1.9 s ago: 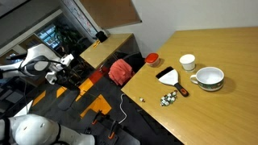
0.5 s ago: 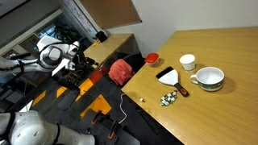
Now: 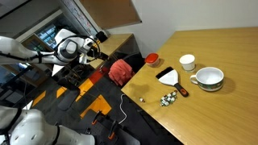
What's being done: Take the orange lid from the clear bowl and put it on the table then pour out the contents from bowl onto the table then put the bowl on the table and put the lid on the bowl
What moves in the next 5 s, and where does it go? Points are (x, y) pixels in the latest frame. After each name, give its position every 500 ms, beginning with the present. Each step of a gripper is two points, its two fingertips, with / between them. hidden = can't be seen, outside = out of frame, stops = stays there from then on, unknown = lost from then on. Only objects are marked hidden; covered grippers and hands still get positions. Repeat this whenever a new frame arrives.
gripper: (111, 60)/(105, 59) (111, 59)/(106, 58) (123, 55)/(117, 55) (135, 53)/(128, 52) (136, 53)/(129, 53) (139, 54)/(132, 53) (143, 54)/(136, 54) (146, 55)/(141, 55) (147, 56)/(142, 55) stops

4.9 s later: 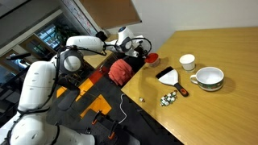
orange lid: (152, 58) (151, 58) (150, 58) (149, 55) (149, 52) (151, 50) (144, 56) (135, 66) (136, 76) (139, 78) (139, 79)
gripper: (147, 57)/(143, 56) (147, 58)/(144, 57) (146, 58)/(145, 58) (145, 57)/(145, 57) (144, 52)/(144, 52) (147, 48)/(147, 47) (141, 54)/(141, 54) (130, 67)/(129, 67) (128, 71)/(127, 71) (133, 75)/(132, 75) (134, 71)/(131, 69)

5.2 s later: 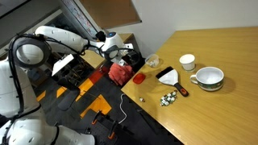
clear plastic bowl: (152, 61) (152, 61) (152, 61) (152, 61) (152, 61) (152, 61) (152, 61) (152, 61) (150, 60) (148, 59) (143, 63)
green and white wrapped candy: (152, 64) (152, 64) (152, 64) (152, 64) (152, 64) (152, 64) (152, 64) (152, 64) (150, 63) (147, 62) (143, 66)
green and white wrapped candy: (155, 62) (155, 62) (155, 62) (155, 62) (155, 62) (155, 62) (155, 62) (155, 62) (153, 61) (150, 61) (146, 65)
green and white wrapped candy: (153, 64) (153, 64) (153, 64) (153, 64) (153, 64) (153, 64) (153, 64) (153, 64) (151, 64) (149, 63) (144, 67)
gripper: (134, 66)/(130, 65) (140, 59)/(134, 57) (145, 59)/(139, 56) (146, 59)/(140, 57) (148, 60)/(142, 57) (150, 59)/(143, 56) (150, 60)/(145, 58) (149, 60)/(148, 59) (148, 58)/(147, 58) (144, 57)/(143, 57) (140, 61)/(139, 61)

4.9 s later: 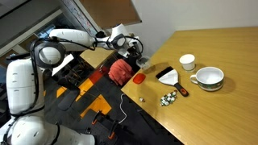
clear plastic bowl: (144, 63) (140, 66) (139, 66) (136, 68) (135, 72) (136, 74) stops
green and white wrapped candy: (143, 65) (139, 68) (139, 68) (135, 71) (134, 74) (136, 76) hidden hidden hidden hidden hidden
green and white wrapped candy: (146, 64) (143, 67) (142, 67) (139, 69) (138, 72) (140, 74) hidden hidden hidden hidden hidden
green and white wrapped candy: (145, 66) (141, 69) (140, 70) (137, 72) (136, 75) (138, 77) hidden hidden hidden hidden hidden
gripper: (141, 61)/(140, 60) (137, 64)/(136, 64) (136, 65)/(135, 64) (132, 66)/(131, 66) (131, 70)/(130, 70) (131, 70)/(130, 69) (133, 72)/(132, 71) (133, 71)/(132, 70) (133, 70)/(132, 69) (134, 71)/(133, 69) (135, 70)/(134, 68)

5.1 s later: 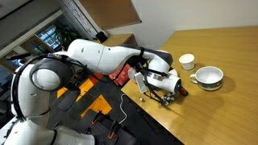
clear plastic bowl: (135, 75) (134, 74) (134, 74) (134, 73) (135, 69) (137, 65) (141, 62) (150, 62) (153, 64) stops
gripper: (134, 69)/(134, 68) (133, 67)/(133, 66) (133, 68)/(133, 66) (132, 67)/(131, 66) (127, 64)/(127, 62) (128, 61)/(127, 60) (136, 61)/(135, 60) (147, 60)/(145, 60) (149, 64)/(148, 64) (148, 65)/(147, 65) (151, 64)/(149, 64)

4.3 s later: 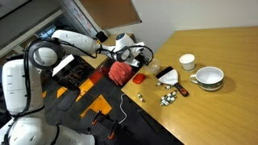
gripper: (148, 65)/(147, 65) (150, 65)/(149, 65) (150, 63)/(149, 63) (150, 63)/(147, 63) (148, 61)/(141, 60) (140, 62)/(133, 61) (137, 67)/(129, 65) (139, 69)/(131, 67) (140, 73)/(132, 71) (141, 78)/(134, 76) (142, 78)/(135, 76)

